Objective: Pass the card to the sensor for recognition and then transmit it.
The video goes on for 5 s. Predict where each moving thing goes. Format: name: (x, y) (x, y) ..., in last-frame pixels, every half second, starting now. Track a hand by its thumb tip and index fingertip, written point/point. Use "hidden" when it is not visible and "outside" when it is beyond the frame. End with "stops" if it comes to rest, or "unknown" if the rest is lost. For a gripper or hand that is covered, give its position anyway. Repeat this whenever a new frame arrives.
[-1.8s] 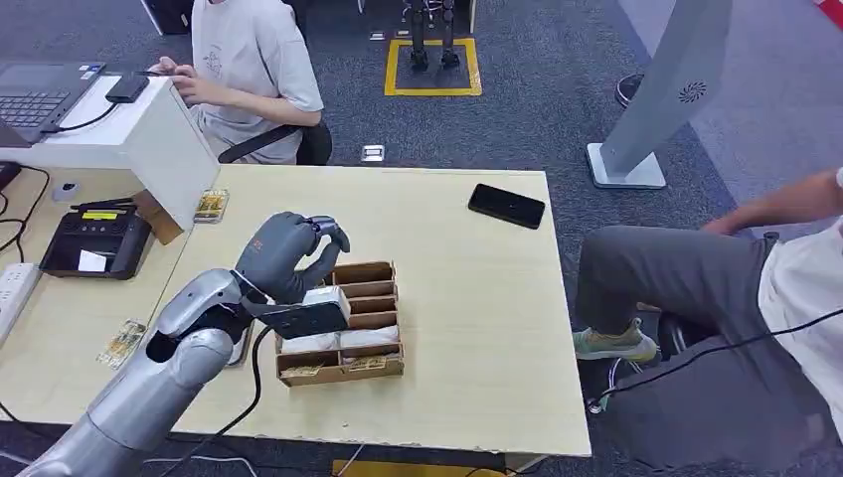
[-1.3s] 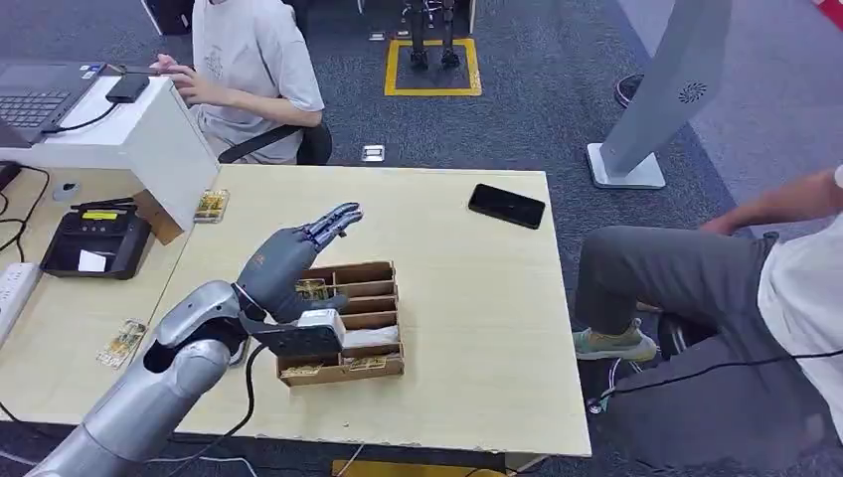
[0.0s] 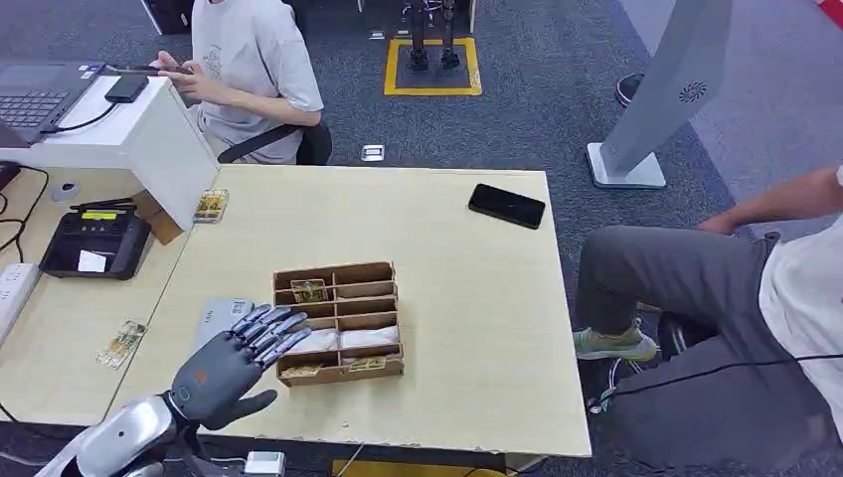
robot hand: (275, 394)/(311, 331) (283, 389)/(320, 330) (290, 385)/(329, 329) (310, 379)/(346, 325) (318, 377)/(351, 322) (319, 372)/(342, 331) (320, 365)/(332, 345) (317, 365)/(330, 348) (316, 365)/(329, 349) (319, 363)/(340, 331) (323, 362)/(353, 304)
far person's right-side hand: (184, 63)/(158, 72) (184, 65)/(161, 74) (183, 67)/(163, 75) (235, 133)/(226, 147) (256, 214)/(254, 236) (269, 257)/(276, 279) (285, 267)/(304, 282) (282, 271)/(301, 281) (281, 273)/(303, 287) stops

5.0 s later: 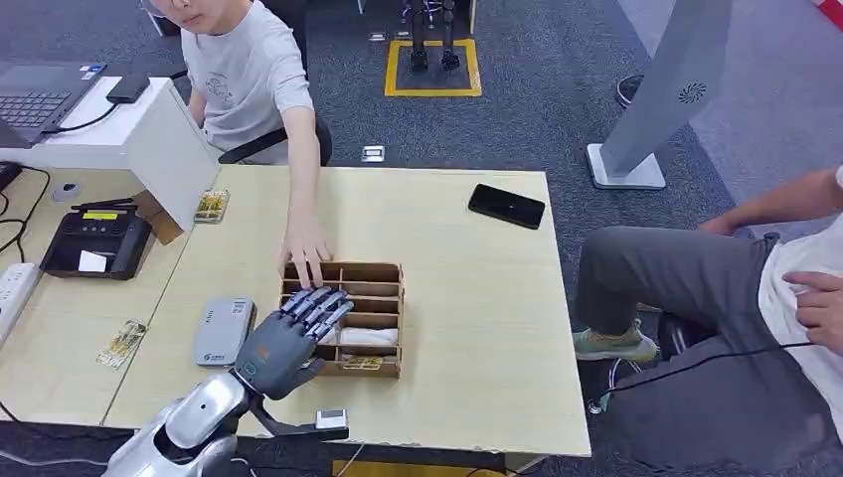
robot hand: (323, 362)/(353, 304) (317, 361)/(346, 304) (288, 381)/(325, 320) (257, 391)/(302, 331) (265, 382)/(308, 320) (286, 380)/(325, 319) (281, 380)/(321, 319) (276, 381)/(317, 320) (273, 388)/(317, 326) (270, 394)/(317, 331) (274, 396)/(321, 332)
far person's right-side hand: (283, 269)/(307, 289) (290, 266)/(308, 285) (295, 266)/(314, 286) (295, 266)/(312, 285) (308, 260)/(325, 269) (306, 261)/(323, 269) (301, 263)/(315, 272) (297, 264)/(309, 274) (296, 262)/(309, 273) (290, 249)/(301, 262) (232, 149)/(223, 164)
seated operator's right-side hand: (782, 277)/(797, 298) (834, 282)/(841, 304) outside (831, 285)/(841, 304) (811, 275)/(822, 294) (811, 279)/(823, 299) (816, 280)/(826, 299) stops

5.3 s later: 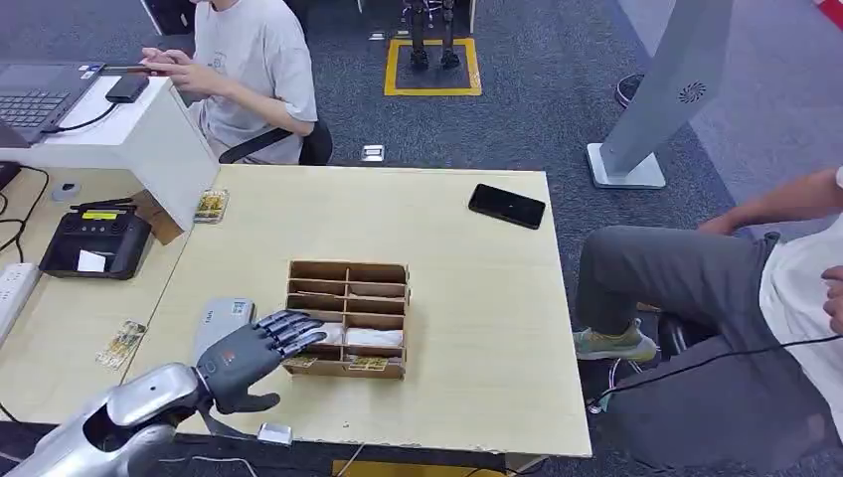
wooden compartment organizer: (346, 319) (346, 319) (346, 319) (346, 319) (346, 320) (342, 324) (338, 329) (333, 334) (327, 340) (321, 340) (315, 340)
robot hand: (279, 398)/(325, 335) (290, 402)/(339, 337) (291, 398)/(338, 334) (292, 393)/(338, 331) (293, 389)/(335, 330) (295, 382)/(327, 338) (296, 376)/(318, 346) (297, 371)/(311, 353) (292, 376)/(310, 356) outside outside
far person's right-side hand: (166, 51)/(141, 62) (166, 50)/(141, 59) (167, 50)/(143, 58) (169, 50)/(146, 57) (170, 50)/(148, 57) (171, 51)/(150, 57) (173, 52)/(152, 58) (173, 53)/(152, 57) (170, 56)/(146, 58) (166, 68)/(151, 71) (162, 79)/(155, 84)
seated operator's right-side hand: (822, 274)/(827, 293) (815, 273)/(822, 291) (811, 275)/(819, 293) (807, 277)/(816, 295) (804, 278)/(814, 297) (807, 281)/(816, 298) (810, 283)/(817, 298) (813, 285)/(818, 299) outside outside (801, 250)/(827, 282)

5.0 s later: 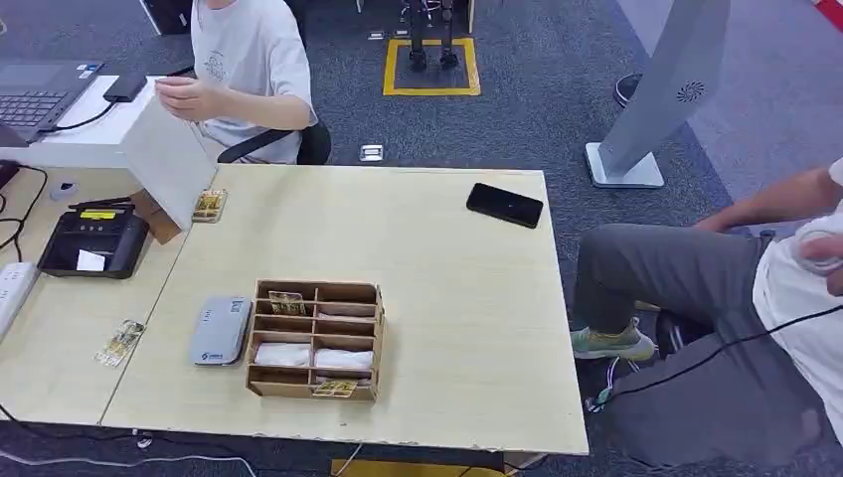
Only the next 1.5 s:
robot hand: outside outside (121, 135)/(130, 115) (150, 158)/(159, 137)
far person's right-side hand: (162, 79)/(155, 84) (135, 108)/(128, 122) (121, 138)/(113, 158) (153, 163)/(144, 181)
seated operator's right-side hand: (801, 250)/(827, 282) (773, 246)/(765, 270) (752, 248)/(716, 263) (757, 269)/(718, 275)

